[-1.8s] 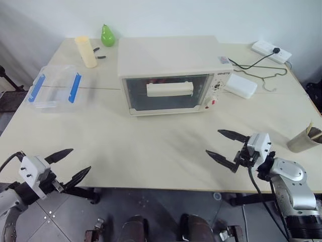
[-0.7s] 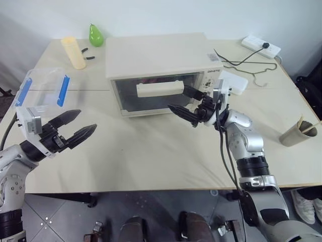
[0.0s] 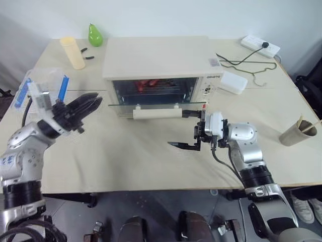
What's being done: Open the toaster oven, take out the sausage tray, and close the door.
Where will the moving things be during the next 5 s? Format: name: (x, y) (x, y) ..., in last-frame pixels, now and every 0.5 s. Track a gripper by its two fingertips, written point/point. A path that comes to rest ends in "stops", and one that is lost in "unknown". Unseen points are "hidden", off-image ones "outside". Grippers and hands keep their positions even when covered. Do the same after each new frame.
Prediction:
glass oven door with white handle: (157, 109) (160, 123) (160, 133) (157, 136) (154, 137) (152, 137) (151, 138) (151, 137) (155, 136) stops
ridged metal baking tray: (155, 84) (159, 83) (158, 83) (156, 84) (153, 84) (151, 84) (147, 90) (147, 101) (154, 113) (157, 120) (156, 121)
slim red sausage: (138, 82) (141, 82) (141, 82) (138, 82) (134, 82) (132, 82) (130, 88) (130, 99) (136, 113) (138, 121) (136, 122)
red sausage: (147, 79) (151, 78) (150, 78) (147, 79) (144, 79) (142, 79) (142, 83) (145, 94) (152, 106) (154, 112) (152, 113)
red sausage: (155, 79) (159, 79) (158, 79) (156, 79) (152, 79) (151, 79) (151, 83) (153, 94) (161, 107) (163, 112) (161, 113)
left gripper: (99, 93)/(103, 98) (122, 113)/(123, 115) (131, 129)/(133, 133) (119, 134)/(128, 145) (99, 127)/(115, 142) (102, 116)/(118, 132) (109, 104)/(124, 122) (111, 100)/(124, 118) (111, 105)/(122, 122) (112, 122)/(122, 130) (121, 127)/(125, 131)
right gripper: (174, 113)/(168, 142) (196, 130)/(188, 156) (200, 121)/(190, 145) (183, 95)/(172, 112) (159, 86)/(155, 94) (151, 90)/(151, 94) (150, 98)/(150, 100) (151, 111)/(152, 114) (158, 126)/(159, 129) (163, 133)/(165, 137) (162, 133)/(164, 138)

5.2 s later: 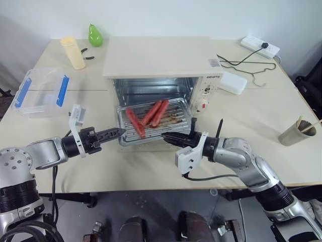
glass oven door with white handle: (157, 136) (157, 136) (157, 136) (157, 136) (157, 136) (158, 136) (159, 136) (162, 110) (161, 95) stops
ridged metal baking tray: (155, 122) (155, 123) (156, 126) (156, 126) (121, 140) (89, 157) (63, 149) (65, 143) (90, 149) (125, 159) (155, 151)
slim red sausage: (135, 123) (135, 126) (136, 130) (129, 139) (95, 156) (68, 183) (57, 176) (60, 169) (80, 172) (104, 176) (127, 161)
red sausage: (151, 113) (156, 119) (164, 128) (164, 131) (131, 142) (101, 154) (62, 142) (69, 136) (98, 144) (134, 159) (158, 154)
red sausage: (160, 113) (167, 120) (176, 130) (174, 136) (142, 145) (113, 152) (75, 137) (78, 132) (110, 143) (144, 161) (167, 161)
left gripper: (124, 130)/(126, 131) (125, 132)/(125, 134) (125, 135)/(125, 137) (125, 142)/(125, 145) (92, 159)/(92, 162) (66, 189)/(68, 191) (58, 180)/(59, 182) (61, 174)/(63, 176) (78, 177)/(80, 179) (99, 180)/(100, 183) (121, 162)/(121, 165)
right gripper: (161, 134)/(163, 138) (160, 137)/(163, 141) (160, 140)/(163, 144) (156, 126)/(156, 157) (179, 111)/(174, 143) (202, 127)/(198, 138) (199, 142)/(199, 143) (194, 119)/(194, 121) (204, 89)/(203, 96) (216, 122)/(213, 144) (228, 142)/(222, 167)

